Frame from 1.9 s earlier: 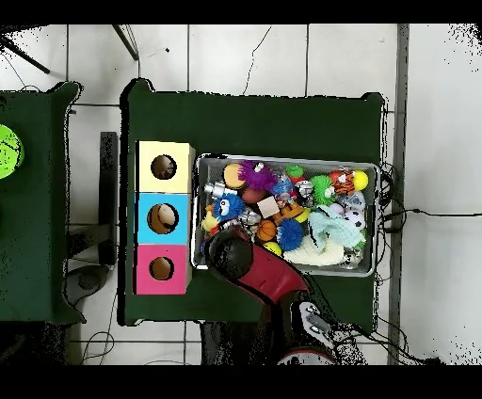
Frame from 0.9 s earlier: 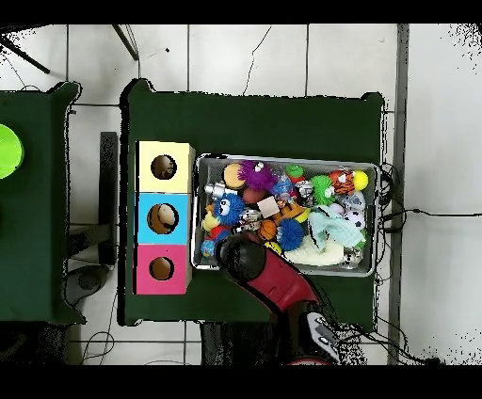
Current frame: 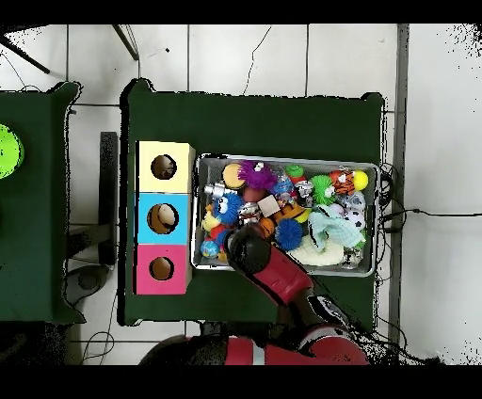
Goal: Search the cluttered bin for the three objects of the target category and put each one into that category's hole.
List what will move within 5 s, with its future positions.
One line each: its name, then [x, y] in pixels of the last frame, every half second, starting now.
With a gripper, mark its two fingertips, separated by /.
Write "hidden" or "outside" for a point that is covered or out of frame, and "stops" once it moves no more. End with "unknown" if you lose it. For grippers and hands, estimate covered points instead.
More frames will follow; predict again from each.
shiny metal can: [249, 213] [246, 209] [259, 209] [271, 209] [279, 212] [283, 216] stops
gripper: [254, 228]/[254, 228] [246, 226]/[246, 226] [243, 217]/[243, 217] [248, 189]/[248, 189] [254, 176]/[254, 176] [263, 190]/[263, 190] [216, 222]/[216, 222] [177, 250]/[177, 250] [215, 230]/[215, 230] [200, 237]/[200, 237] [193, 230]/[193, 230]

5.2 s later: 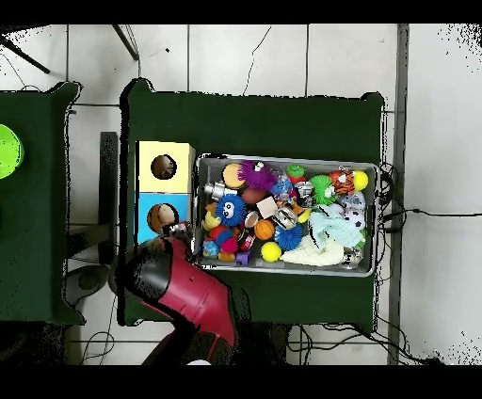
multicoloured plush caterpillar: [221, 233] [221, 233] [221, 233] [221, 233] [221, 233] [221, 233] [222, 233] [223, 232] [223, 232] [225, 235] [235, 240]
gripper: [195, 233]/[195, 233] [199, 237]/[199, 237] [198, 239]/[198, 239] [222, 226]/[222, 226] [234, 235]/[234, 235] [215, 243]/[215, 243] [209, 246]/[209, 246] [212, 226]/[212, 226] [211, 226]/[211, 226] [216, 236]/[216, 236] [250, 261]/[250, 261]

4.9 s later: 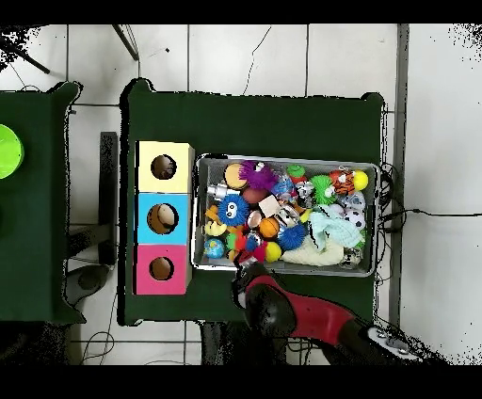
gripper: [245, 255]/[245, 255] [244, 262]/[244, 262] [236, 261]/[236, 261] [258, 252]/[258, 252] [277, 237]/[277, 237] [290, 211]/[290, 211] [329, 208]/[329, 208] [375, 215]/[375, 215] [348, 213]/[348, 213] [318, 206]/[318, 206] [328, 212]/[328, 212]

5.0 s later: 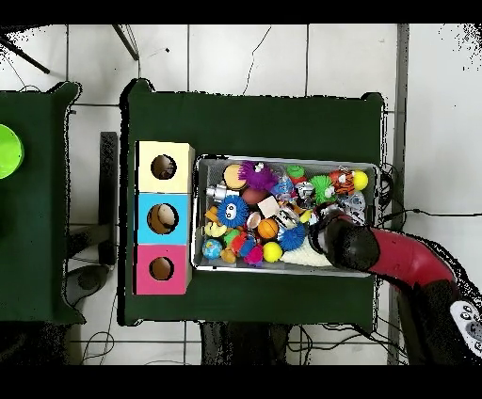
gripper: [328, 212]/[328, 212] [347, 213]/[347, 213] [352, 217]/[352, 217] [325, 215]/[325, 215] [330, 232]/[330, 232] [358, 247]/[358, 247] [359, 247]/[359, 247] [346, 241]/[346, 241] [352, 244]/[352, 244] [361, 247]/[361, 247] [369, 247]/[369, 247]

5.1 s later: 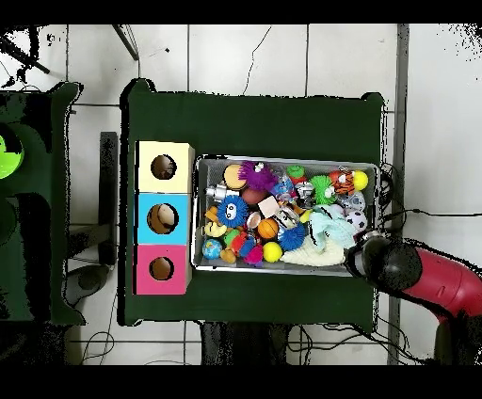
cream cloth: [313, 251] [313, 251] [313, 251] [313, 251] [313, 251] [313, 251] [313, 251] [311, 251] [311, 251] [310, 251] [309, 241]
light blue cloth: [332, 228] [332, 228] [332, 228] [332, 228] [332, 228] [332, 228] [330, 228] [325, 228] [326, 228] [324, 228] [305, 217]
gripper: [371, 246]/[371, 246] [381, 223]/[381, 223] [382, 219]/[382, 219] [374, 227]/[374, 227] [373, 230]/[373, 230] [369, 237]/[369, 237] [359, 243]/[359, 243] [347, 240]/[347, 240] [347, 234]/[347, 234] [343, 237]/[343, 237] [307, 224]/[307, 224]

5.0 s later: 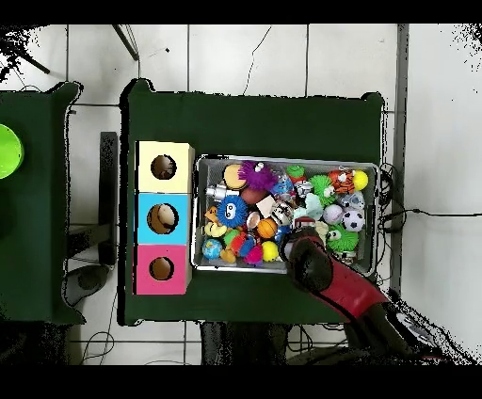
cream cloth: [309, 241] [309, 242] [308, 242] [306, 243] [294, 252] [273, 259] [272, 264] [286, 263] [294, 259] [293, 257] [292, 254]
light blue cloth: [305, 217] [302, 218] [301, 218] [298, 220] [288, 226] [275, 233] [275, 234] [280, 234] [284, 234] stops
shiny metal can: [282, 213] [280, 212] [280, 212] [279, 211] [274, 208] [267, 208] [267, 208] [274, 210] [278, 211] stops
small orange basketball: [267, 228] [262, 228] [261, 228] [259, 226] stops
small soccer ball: [353, 220] [361, 222] stops
gripper: [307, 224]/[307, 224] [303, 225]/[303, 225] [302, 226]/[302, 226] [299, 228]/[299, 228] [284, 246]/[284, 246] [243, 277]/[243, 277] [252, 294]/[252, 294] [280, 284]/[280, 284] [290, 278]/[290, 278] [298, 271]/[298, 271] [315, 256]/[315, 256]

